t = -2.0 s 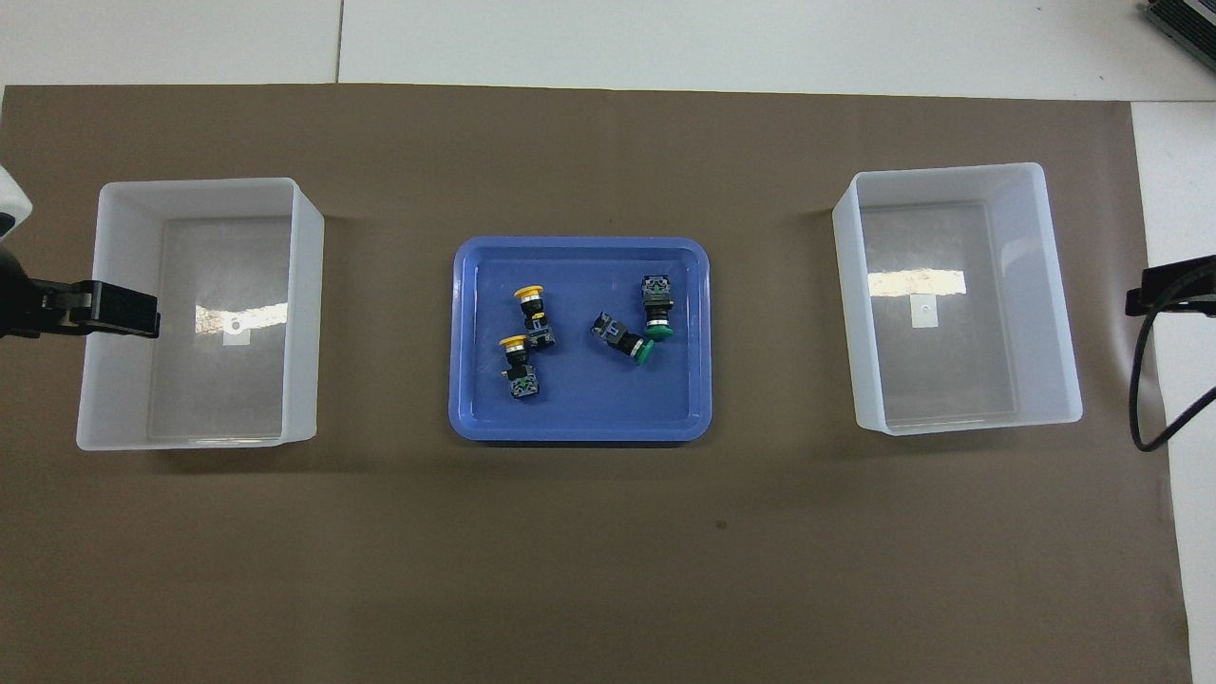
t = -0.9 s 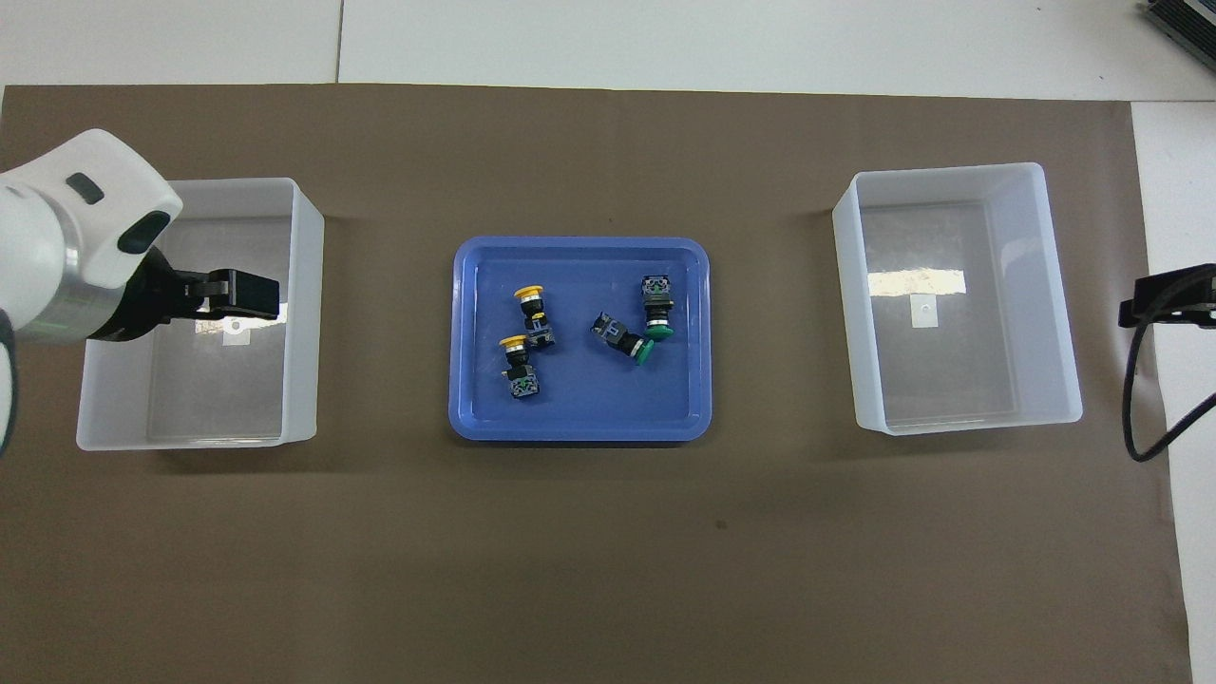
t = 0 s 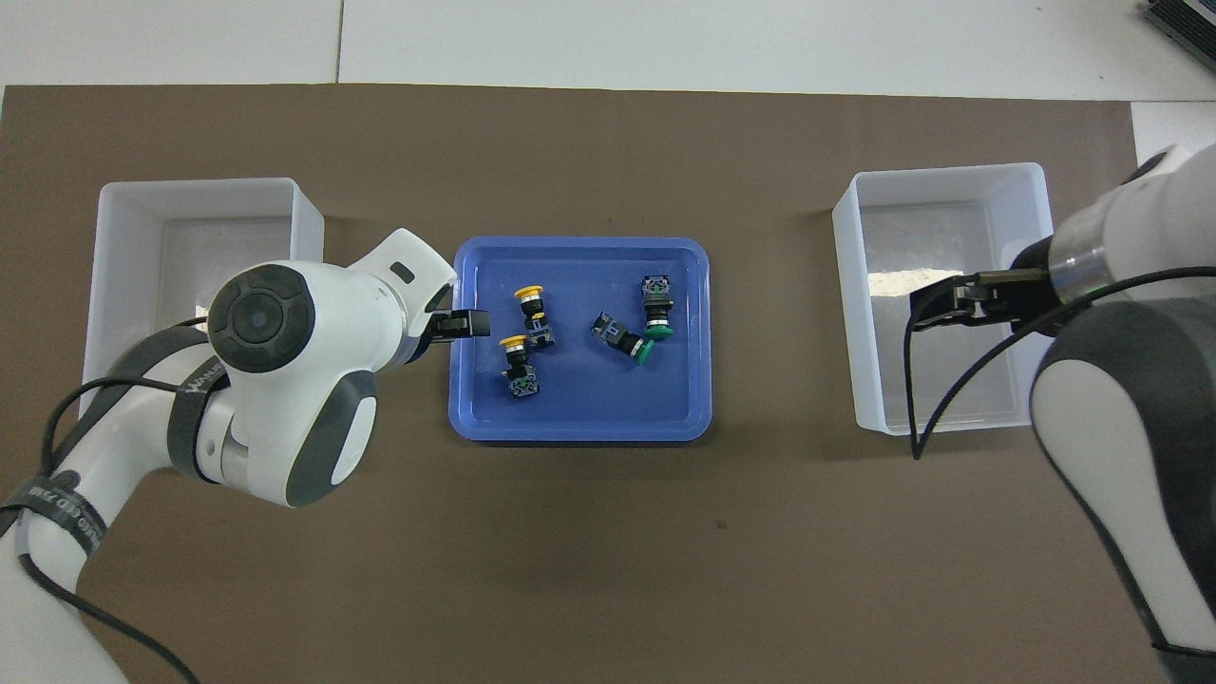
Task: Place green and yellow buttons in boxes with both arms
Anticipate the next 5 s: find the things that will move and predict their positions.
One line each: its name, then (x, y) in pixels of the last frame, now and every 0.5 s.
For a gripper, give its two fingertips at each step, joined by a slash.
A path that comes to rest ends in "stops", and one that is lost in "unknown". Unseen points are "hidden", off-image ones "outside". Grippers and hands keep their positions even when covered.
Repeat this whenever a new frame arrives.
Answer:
yellow push button: (519, 367) (519, 367) hidden hidden hidden hidden (416, 294) (254, 269) (187, 294) (184, 325) (186, 329)
green push button: (657, 306) (657, 306) (657, 306) (657, 306) (657, 306) (662, 301) (707, 279) (858, 255) (926, 268) (911, 296) (912, 295)
robot's left gripper: (470, 322)/(398, 328) (531, 363)/(463, 366) (561, 394)/(496, 395) (541, 379)/(496, 381) (532, 376)/(504, 377) (530, 368)/(501, 370) (426, 283)/(393, 292) (241, 255)/(207, 261) (211, 316)/(179, 319) (199, 342)/(169, 343) (203, 314)/(133, 317)
robot's right gripper: (1011, 321)/(920, 320) (856, 286)/(782, 291) (771, 293)/(701, 296) (718, 294)/(664, 298) (682, 305)/(635, 308) (670, 311)/(644, 313) (724, 279)/(695, 278) (888, 252)/(859, 253) (953, 277)/(925, 280) (967, 288)/(909, 294) (849, 250)/(778, 269)

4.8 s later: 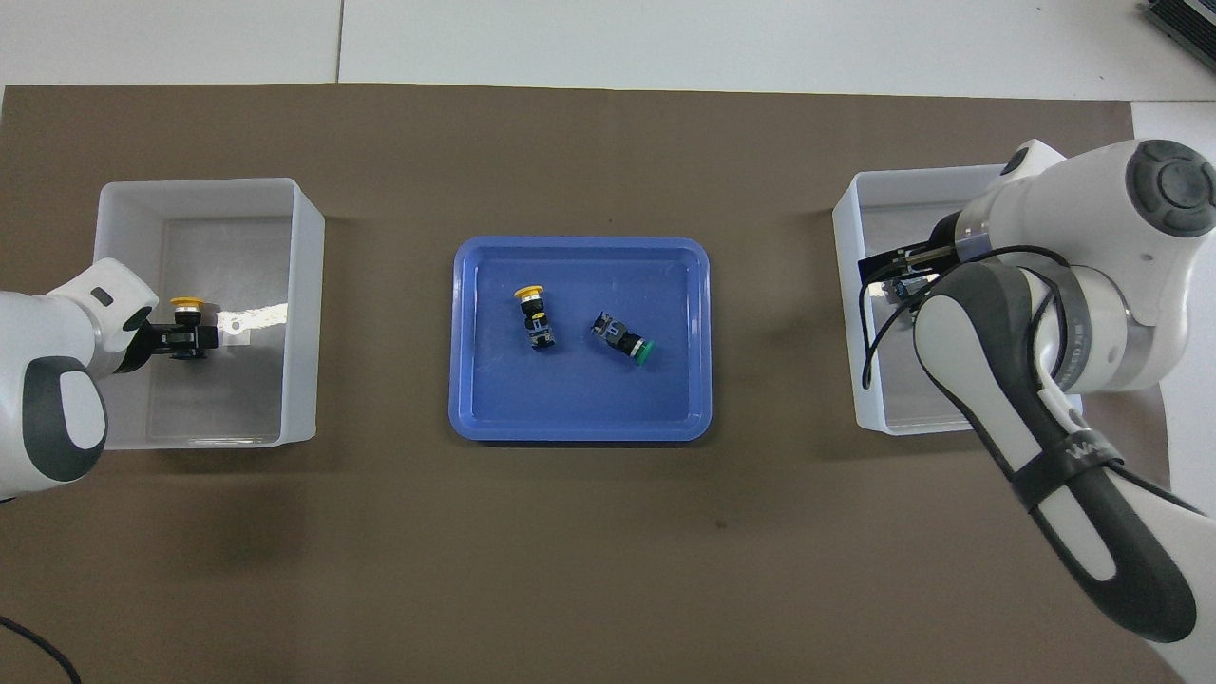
yellow push button: (536, 317) (536, 317) (536, 317) (536, 317) (536, 317) (536, 317) (536, 317) (535, 314) (516, 293) (395, 223) (244, 234)
green push button: (623, 338) (623, 338) (623, 338) (627, 335) (737, 290) (870, 259) (972, 266) (956, 291) (961, 306) stops
robot's left gripper: (207, 334)/(158, 337) (159, 270)/(80, 274) (334, 246)/(257, 262) (434, 269)/(362, 288) (504, 293)/(439, 316) (559, 302)/(499, 323) (565, 308)/(512, 326) (553, 315)/(531, 322) (543, 294)/(523, 302) (410, 217)/(387, 229) (254, 235)/(228, 240)
robot's right gripper: (934, 258)/(865, 272) (745, 273)/(677, 297) (655, 313)/(594, 341) (640, 329)/(612, 343) (693, 294)/(670, 301) (887, 253)/(863, 259) (1000, 265)/(978, 272) (997, 266)/(949, 279) (1021, 259)/(947, 256) (1127, 284)/(1037, 273) (1183, 326)/(1084, 308)

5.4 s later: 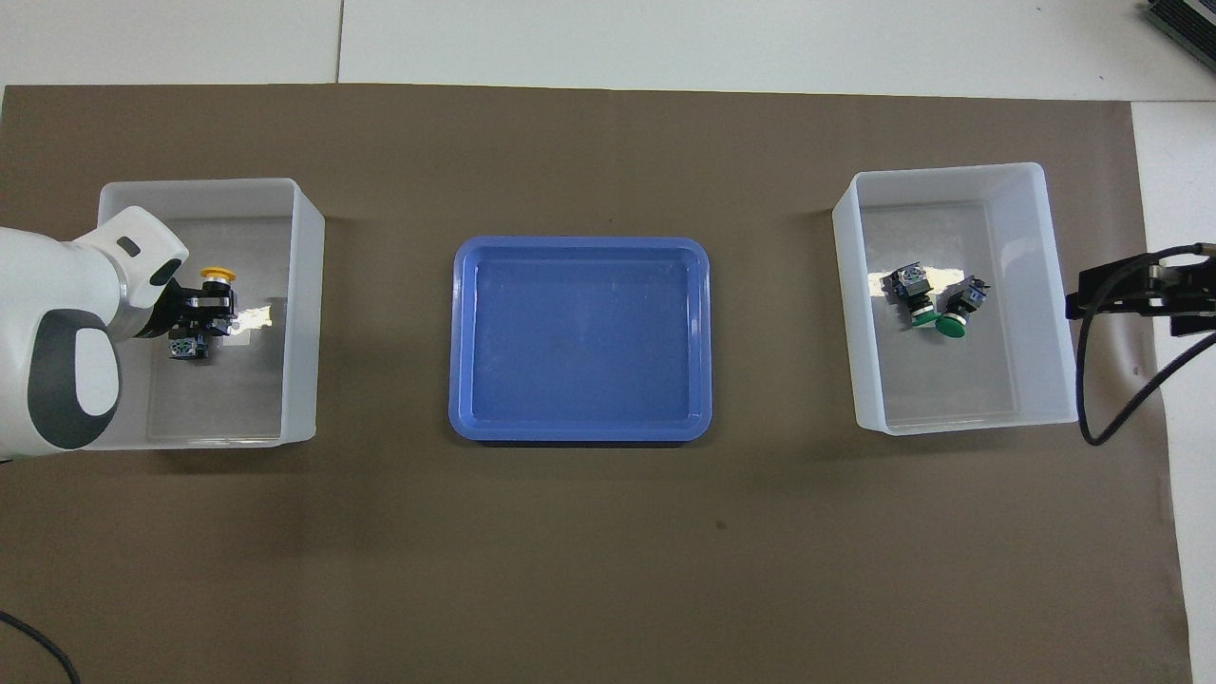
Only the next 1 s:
yellow push button: (219, 302) (248, 321) (249, 321)
robot's left gripper: (227, 305)/(202, 307) (253, 304)/(193, 306) (194, 262)/(111, 265)

